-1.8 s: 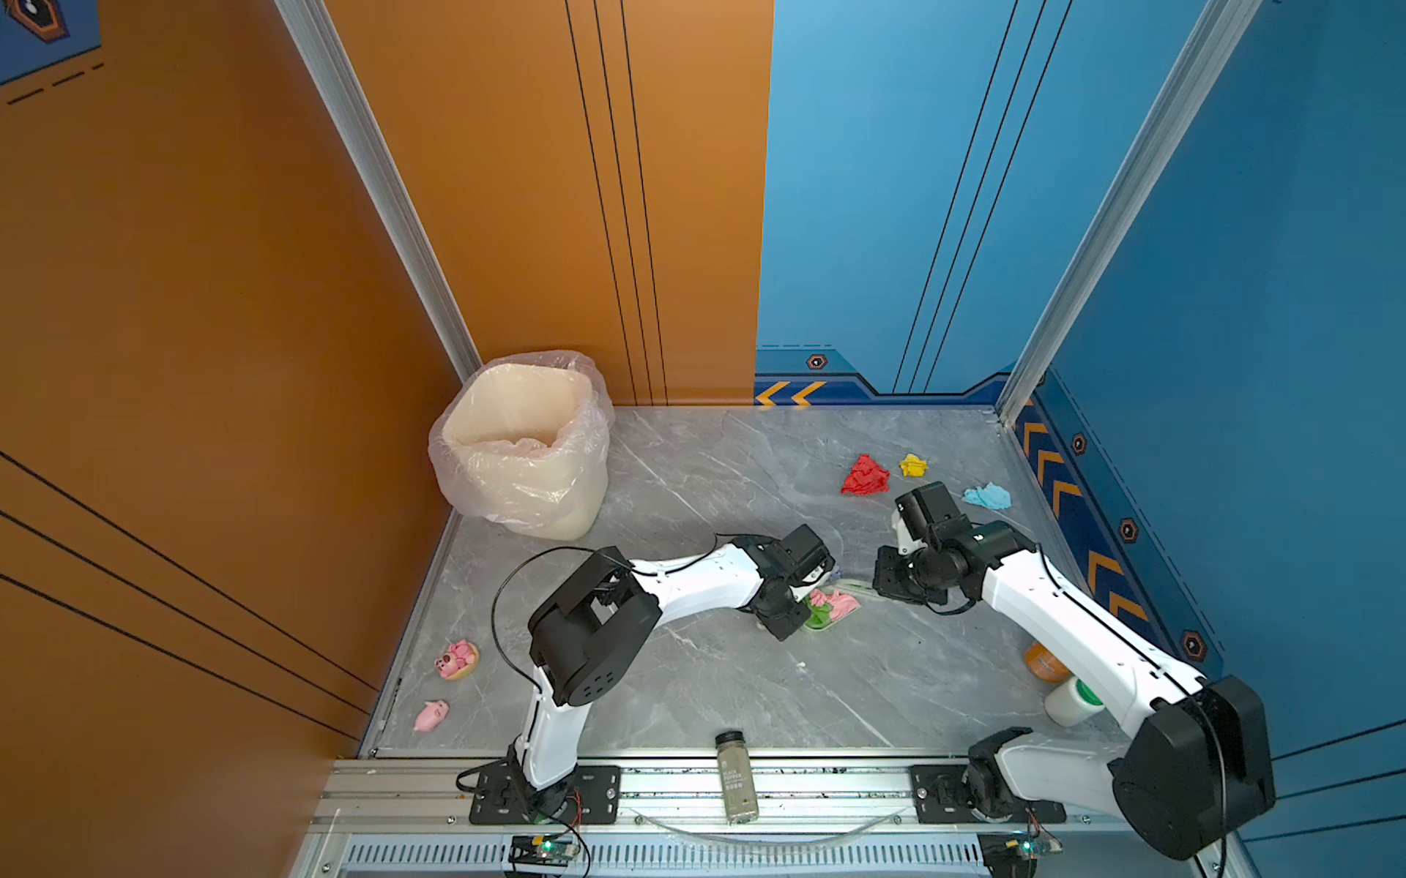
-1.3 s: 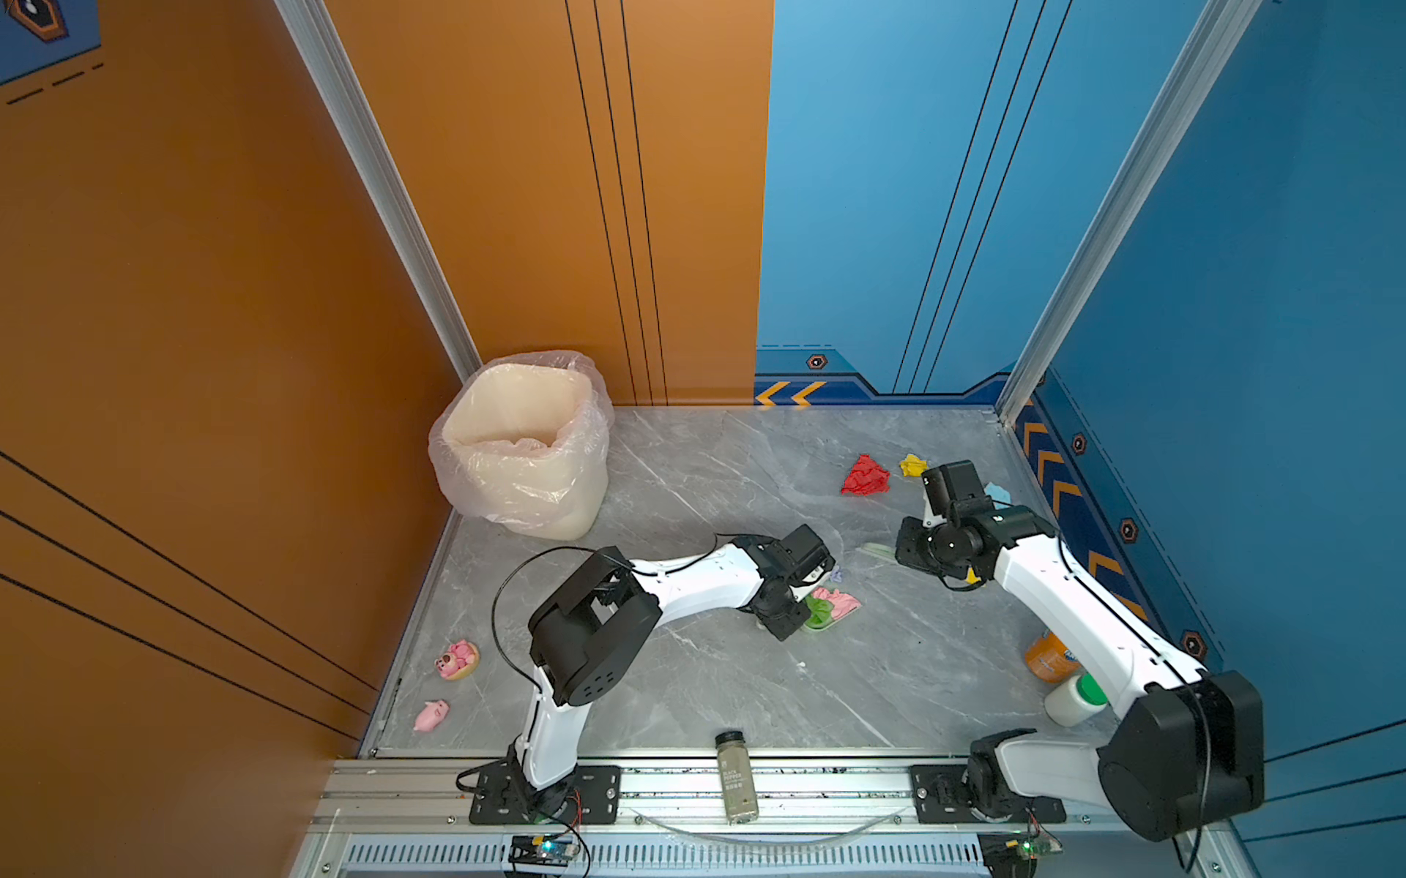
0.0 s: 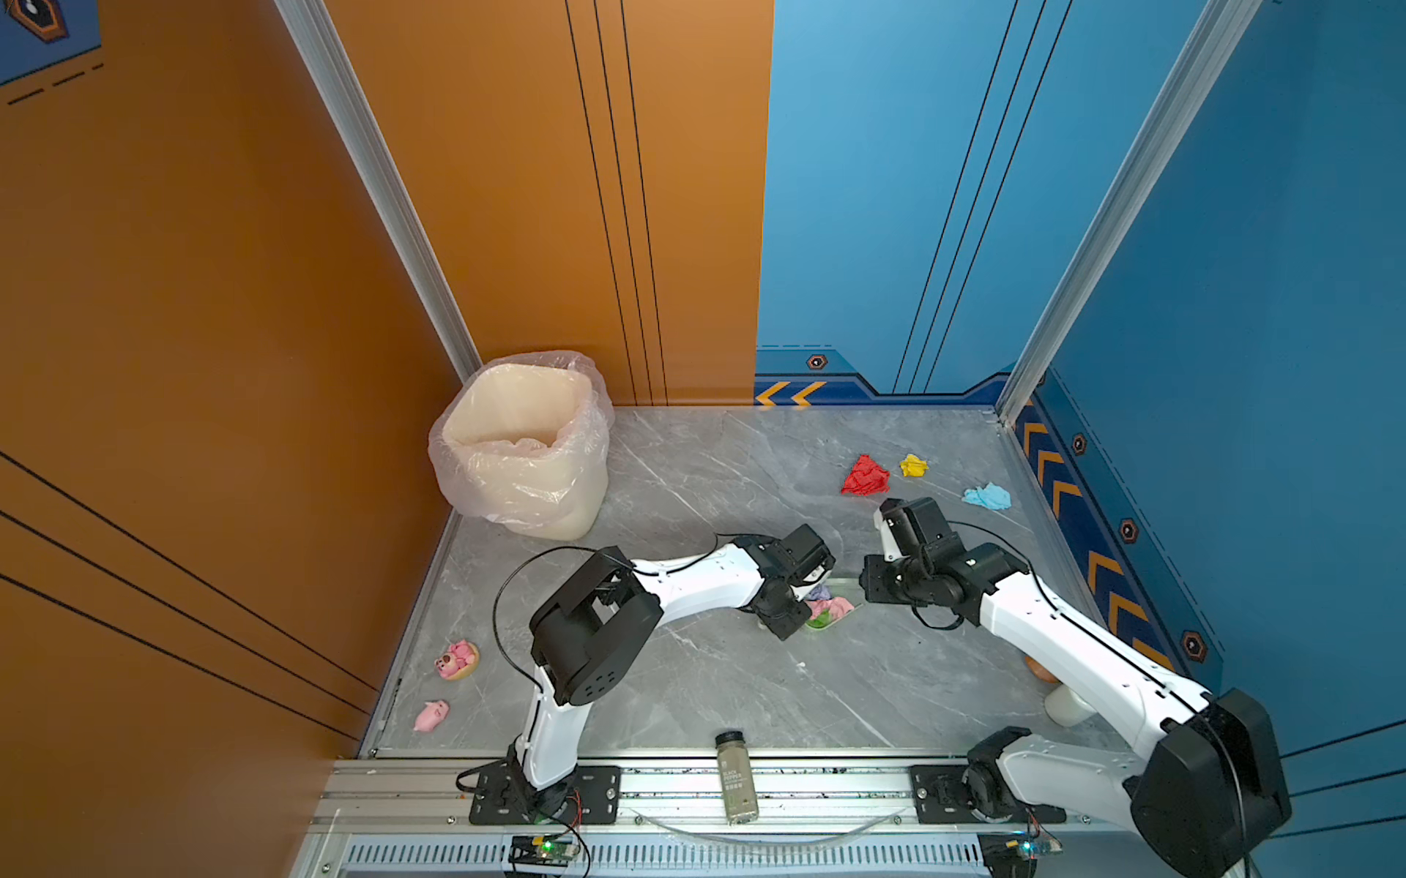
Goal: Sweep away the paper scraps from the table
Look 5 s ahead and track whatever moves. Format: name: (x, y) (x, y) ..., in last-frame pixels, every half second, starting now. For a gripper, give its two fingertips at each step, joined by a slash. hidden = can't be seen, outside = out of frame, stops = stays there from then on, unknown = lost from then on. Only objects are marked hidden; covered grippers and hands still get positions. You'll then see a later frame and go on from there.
pale green dustpan: (817, 597) (822, 595) (826, 591) (812, 571) (789, 538) (732, 471) (612, 404) (523, 379) (495, 380) stops
pale green brush: (855, 582) (885, 569) (902, 565) (911, 563) (914, 562) (904, 565) (899, 567) (889, 568) (879, 565) stops
green paper scrap: (819, 617) (824, 612) (826, 605) (810, 584) (785, 552) (731, 488) (619, 422) (546, 398) (527, 402) hidden hidden
pink paper scrap: (833, 606) (839, 597) (845, 592) (832, 570) (809, 535) (752, 465) (632, 392) (565, 362) hidden hidden hidden
lavender paper scrap: (819, 590) (826, 584) (832, 576) (817, 554) (794, 519) (735, 449) (611, 381) (545, 353) hidden hidden hidden
robot's left gripper: (782, 615)/(789, 623) (786, 612)/(794, 621) (792, 608)/(800, 616) (781, 603)/(789, 611) (754, 560)/(763, 568) (700, 494)/(711, 501) (582, 441)/(596, 444) (490, 423)/(506, 424) (483, 425)/(498, 427) (481, 427)/(494, 431) (473, 418)/(485, 426)
robot's right gripper: (862, 581)/(872, 581) (895, 568)/(905, 570) (915, 565)/(925, 568) (929, 564)/(939, 567) (925, 565)/(935, 568) (921, 566)/(930, 570) (914, 568)/(924, 572) (903, 571)/(913, 575) (891, 568)/(900, 571) stops

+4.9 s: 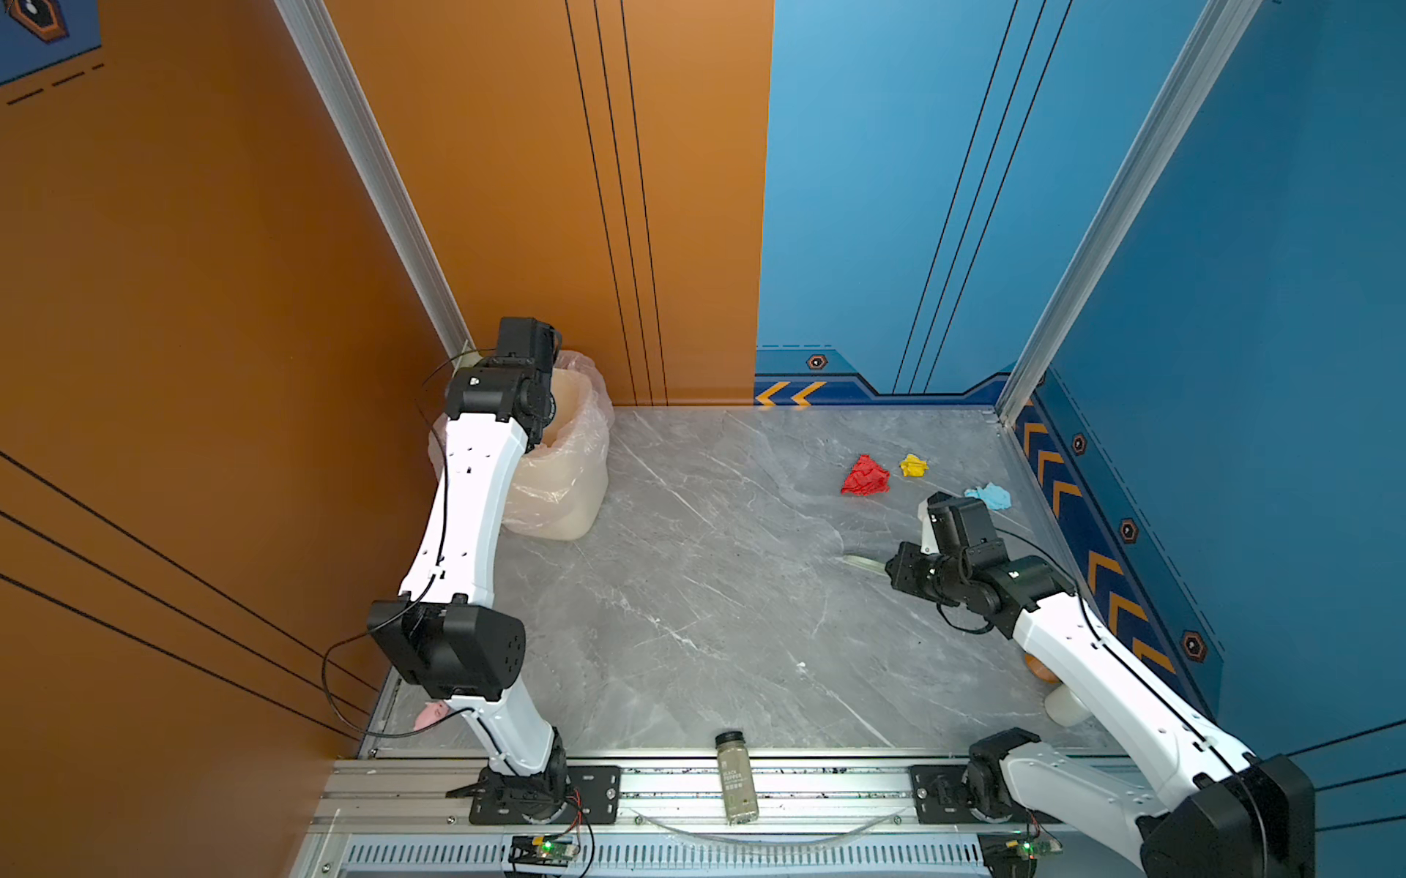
pale green dustpan: (494, 373) (495, 377) (492, 378) (498, 365) (556, 359) (666, 393) (739, 446) (778, 493) (803, 536) (805, 550) (803, 563)
pale green brush: (877, 564) (875, 564) (873, 567) (872, 570) (889, 566) (934, 557) (953, 529) (944, 488) (928, 445) (884, 451) (857, 473)
robot's left gripper: (472, 418)/(484, 425) (468, 417)/(478, 426) (460, 414)/(469, 425) (452, 409)/(461, 420) (523, 383)/(535, 393) (635, 414)/(647, 420) (711, 470)/(722, 474) (753, 528)/(764, 532) (773, 558)/(783, 563) (772, 569)/(782, 575) (770, 580)/(780, 586)
robot's right gripper: (888, 568)/(897, 571) (886, 567)/(895, 570) (884, 570)/(894, 573) (885, 573)/(894, 576) (891, 571)/(900, 574) (955, 565)/(964, 571) (969, 535)/(979, 541) (964, 484)/(973, 490) (941, 442)/(949, 448) (886, 450)/(893, 454) (864, 471)/(872, 474)

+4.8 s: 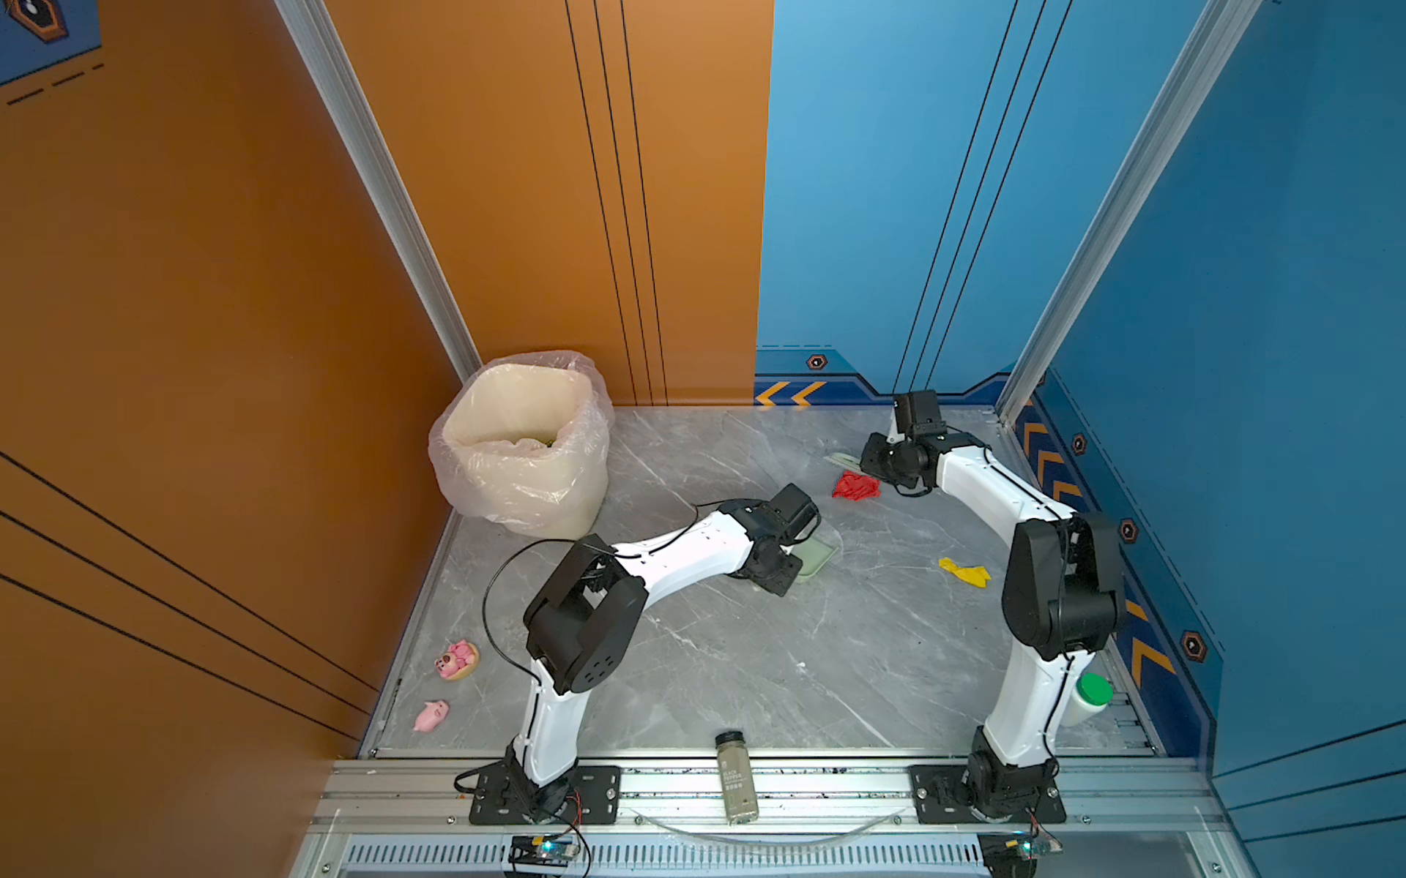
pale green dustpan: (800, 558) (808, 571) (812, 572) (815, 573) (815, 575) (815, 575) (812, 575) (809, 563) (783, 527) (725, 481) (646, 428)
pale green brush: (857, 463) (857, 487) (871, 502) (885, 516) (874, 538) (866, 563) (892, 560) (903, 563) (901, 562) stops
red paper scrap: (855, 483) (852, 496) (849, 518) (846, 540) (839, 543) (826, 562) (824, 566) (819, 552) (791, 511) (731, 466) (654, 413)
robot's left gripper: (769, 573)/(779, 579) (773, 588)/(781, 595) (770, 591)/(779, 597) (776, 592)/(785, 599) (779, 596)/(788, 603) (779, 596)/(788, 603) (780, 595)/(789, 602) (774, 591)/(783, 598) (753, 552)/(763, 558) (697, 517)/(708, 521) (618, 463)/(631, 465)
robot's right gripper: (865, 462)/(873, 465) (860, 496)/(868, 500) (857, 534)/(865, 537) (897, 515)/(906, 519) (892, 541)/(901, 544) (878, 570)/(888, 571) (903, 563)/(913, 565) (916, 560)/(926, 563) (912, 566)/(922, 569) stops

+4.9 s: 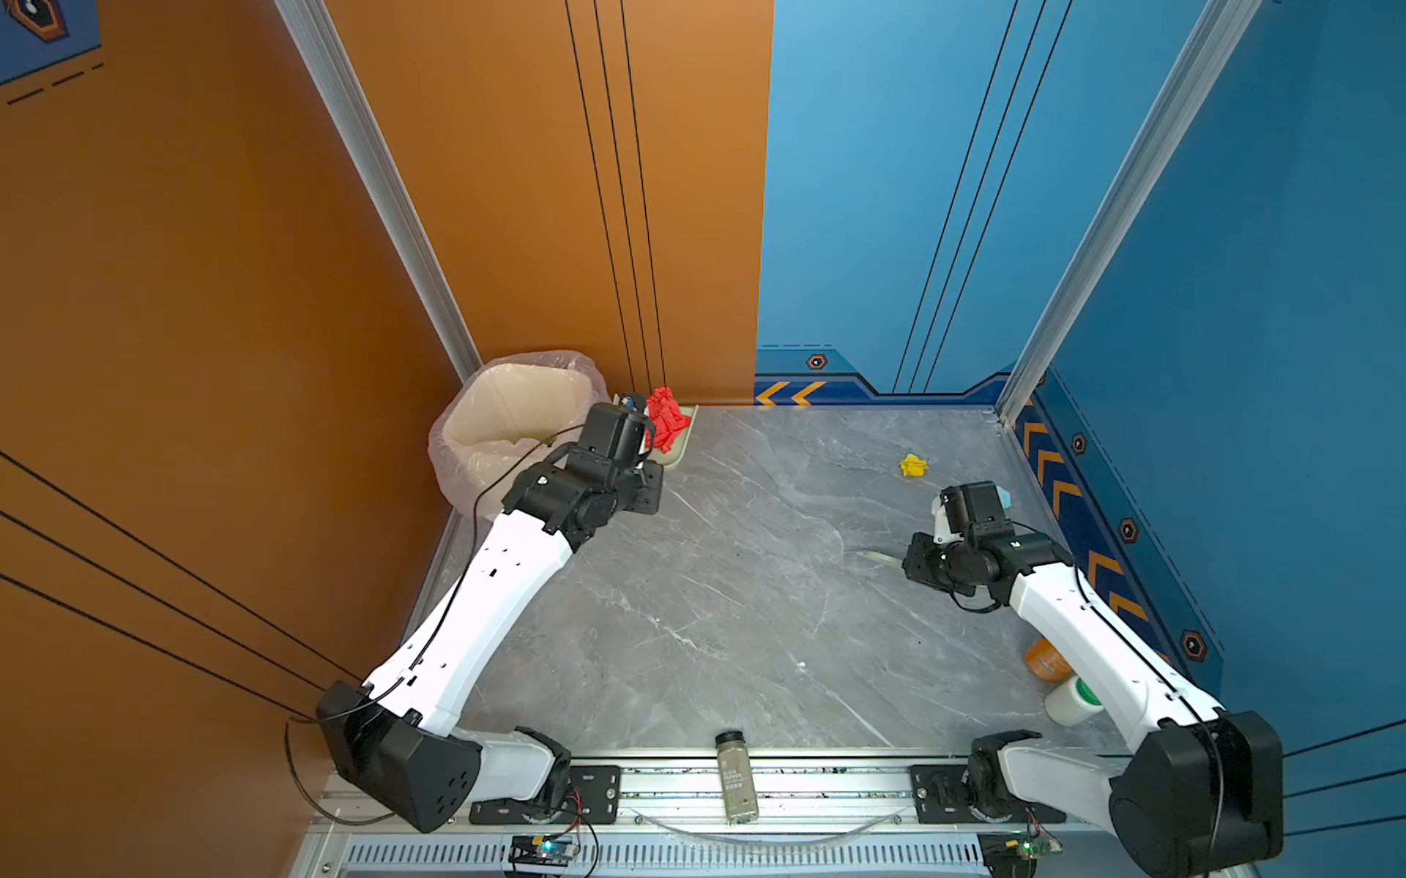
pale green dustpan: (657, 435) (602, 403) (573, 381) (556, 367) (543, 359) (537, 354) (535, 353) (561, 362) (650, 399) (721, 463) (746, 501)
pale green brush: (892, 558) (889, 559) (887, 560) (887, 560) (887, 560) (886, 562) (885, 562) (899, 556) (937, 551) (952, 561) (937, 530)
red paper scrap: (666, 417) (609, 395) (576, 378) (544, 364) (533, 383) (543, 426) hidden hidden hidden hidden hidden
robot's left gripper: (634, 475)/(647, 477) (582, 437)/(595, 436) (578, 424)/(588, 419) (564, 407)/(570, 399) (553, 396)/(554, 387) (557, 389)/(555, 380) (552, 387)/(551, 378) (565, 391)/(571, 383) (648, 441)/(660, 440) (700, 504)/(711, 508) (712, 528)/(723, 532)
robot's right gripper: (905, 565)/(915, 568) (903, 567)/(912, 570) (903, 567)/(912, 570) (903, 567)/(912, 570) (902, 567)/(911, 570) (901, 567)/(910, 570) (901, 567)/(910, 570) (907, 562)/(916, 565) (954, 562)/(965, 566) (970, 577)/(981, 580) (956, 542)/(966, 544)

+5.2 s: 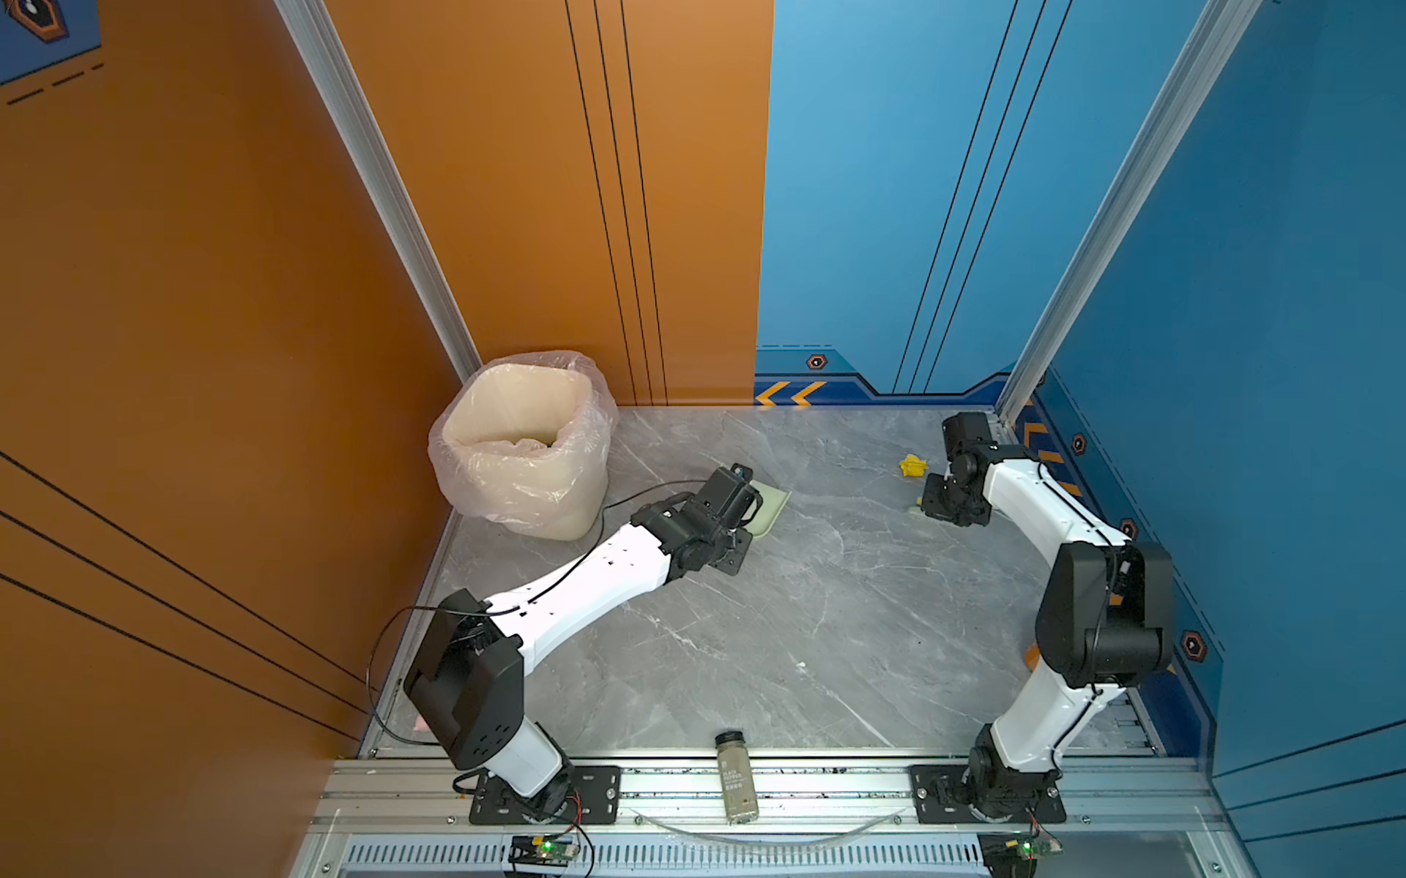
pale green dustpan: (753, 509) (788, 553) (812, 574) (824, 590) (833, 595) (835, 595) (835, 598) (832, 602) stops
pale green brush: (927, 507) (909, 474) (918, 445) (918, 465) (902, 515) (874, 550) (906, 544) (930, 563) (924, 586) (903, 570) (905, 551)
small yellow paper scrap: (912, 465) (912, 465) (912, 466) (910, 472) (896, 527) (863, 554) (860, 556) (859, 558) (858, 559) (849, 552) (846, 549)
long yellow paper scrap: hidden (914, 496) (914, 496) (914, 496) (901, 537) (877, 578) (880, 582) (880, 585) (879, 586) (869, 566) (859, 555)
robot's left gripper: (721, 537)/(731, 542) (751, 576)/(760, 583) (775, 585)/(784, 593) (788, 595)/(796, 603) (798, 604)/(807, 612) (804, 607)/(812, 615) (805, 608)/(813, 616) (794, 611)/(803, 619) (787, 621)/(795, 630) stops
robot's right gripper: (939, 513)/(949, 515) (911, 478)/(921, 481) (924, 445)/(932, 449) (925, 468)/(933, 471) (911, 517)/(920, 519) (866, 559)/(876, 561) (918, 526)/(927, 531) (943, 573)/(954, 578) (936, 597)/(947, 601) (914, 578)/(924, 581) (909, 556)/(920, 560)

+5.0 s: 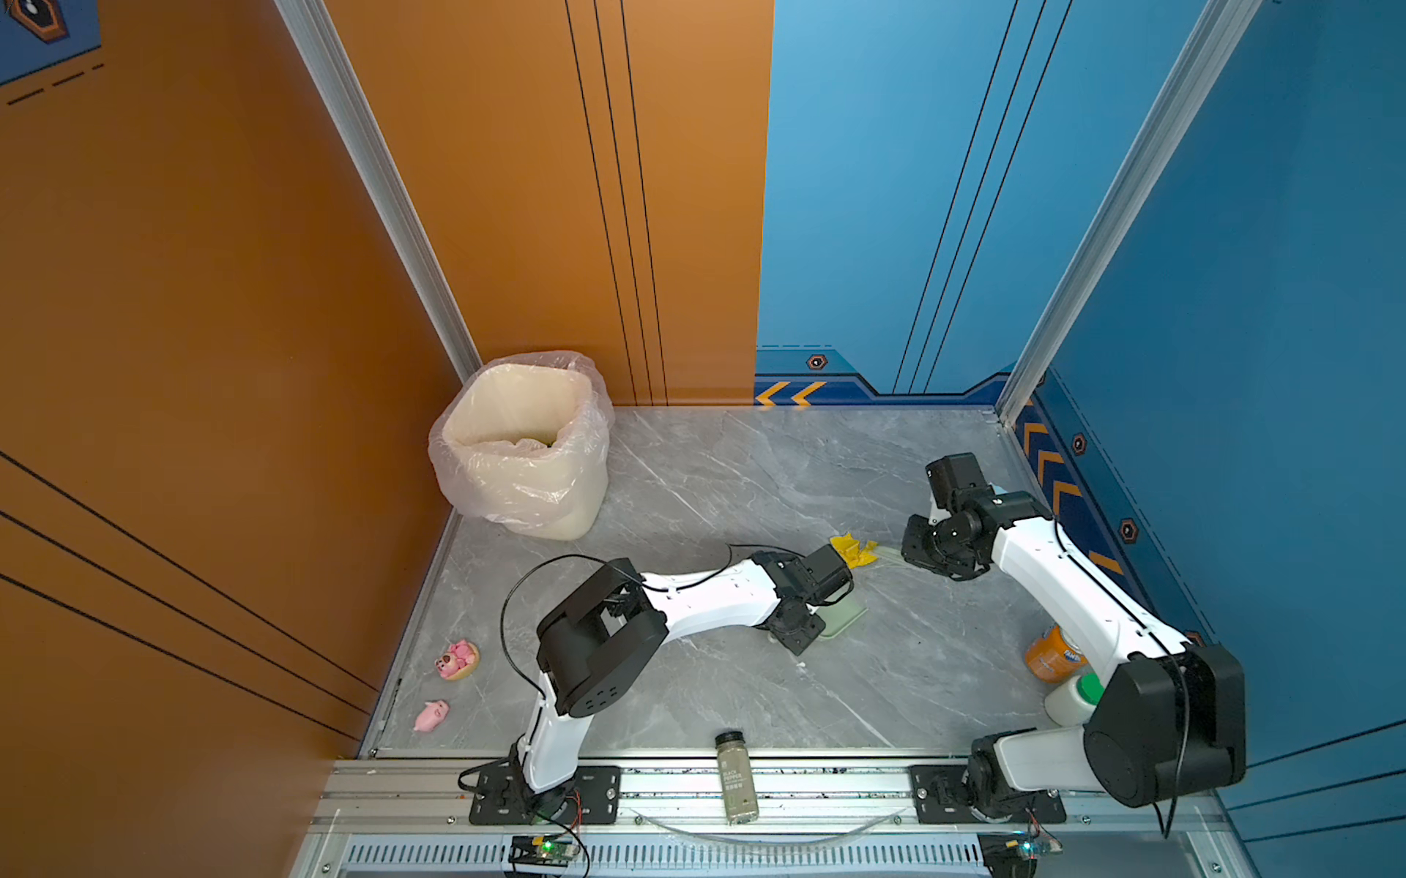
pale green dustpan: (828, 610) (828, 606) (828, 601) (828, 601) (828, 601) (822, 599) (802, 549) (756, 500) (699, 428) (635, 382) (591, 375)
pale green brush: (905, 551) (892, 527) (870, 542) (863, 566) (872, 575) (892, 551) stops
small yellow paper scrap: (846, 549) (846, 549) (852, 560) (844, 584) (837, 595) (833, 595) (815, 542) (771, 494) (705, 421) (637, 382) (580, 382)
long yellow paper scrap: (859, 555) (863, 555) (863, 566) (857, 593) (844, 606) (839, 604) (824, 558) (780, 507) (718, 432) (655, 380) (589, 378)
robot's left gripper: (788, 623)/(796, 631) (788, 620)/(797, 628) (791, 618)/(799, 626) (791, 618)/(799, 626) (792, 618)/(801, 625) (790, 617)/(799, 625) (771, 579)/(781, 586) (727, 535)/(738, 541) (674, 466)/(687, 470) (632, 423)/(644, 422) (598, 416)/(606, 409)
robot's right gripper: (909, 557)/(919, 560) (902, 524)/(911, 527) (881, 542)/(890, 544) (868, 567)/(878, 569) (869, 570)/(878, 573) (896, 548)/(905, 552) stops

